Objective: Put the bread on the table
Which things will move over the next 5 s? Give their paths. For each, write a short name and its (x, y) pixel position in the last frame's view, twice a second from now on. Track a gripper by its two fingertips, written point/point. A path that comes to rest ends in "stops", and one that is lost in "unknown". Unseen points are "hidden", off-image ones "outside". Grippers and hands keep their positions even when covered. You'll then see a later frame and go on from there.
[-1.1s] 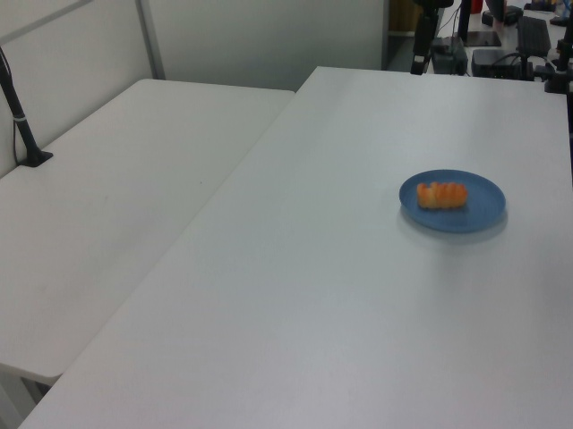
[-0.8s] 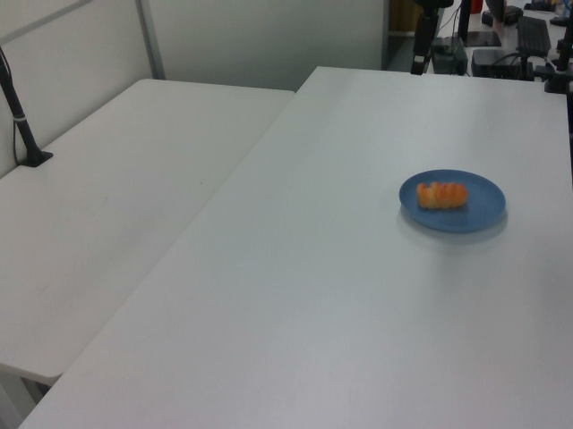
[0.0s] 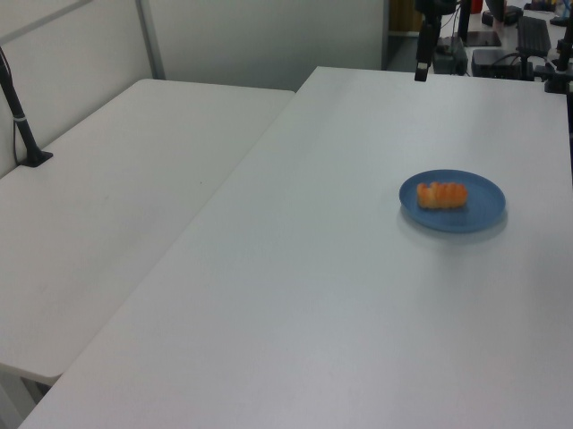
golden bread roll: (441, 196) (441, 196) (441, 196) (441, 196) (441, 196) (442, 195) (451, 183) (428, 148) (381, 126) (340, 145) (316, 174)
gripper: (425, 67)/(420, 81) (438, 103)/(434, 118) (455, 142)/(458, 159) (452, 168)/(458, 187) (447, 181)/(454, 203) (450, 192)/(454, 203) (460, 185)/(464, 193) (439, 146)/(441, 154) (394, 123)/(394, 130) (345, 149)/(343, 157) (326, 178)/(322, 186)

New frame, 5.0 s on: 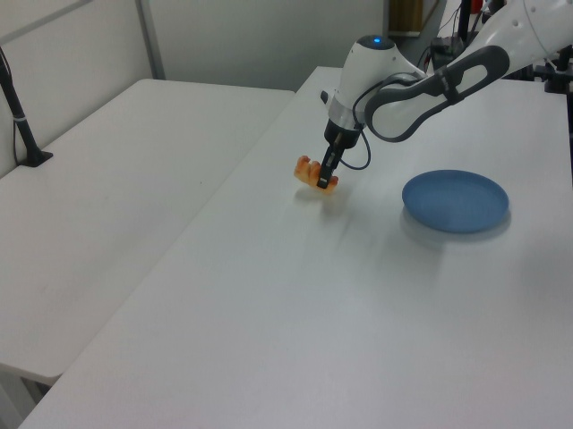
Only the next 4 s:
gripper: (326, 178)/(322, 186) (324, 181)/(317, 194) (322, 159)/(311, 178) (373, 104)/(359, 121) (443, 61)/(421, 77) (460, 68)/(441, 85) (435, 68)/(426, 84) (420, 70)/(414, 86) (421, 71)/(415, 87)

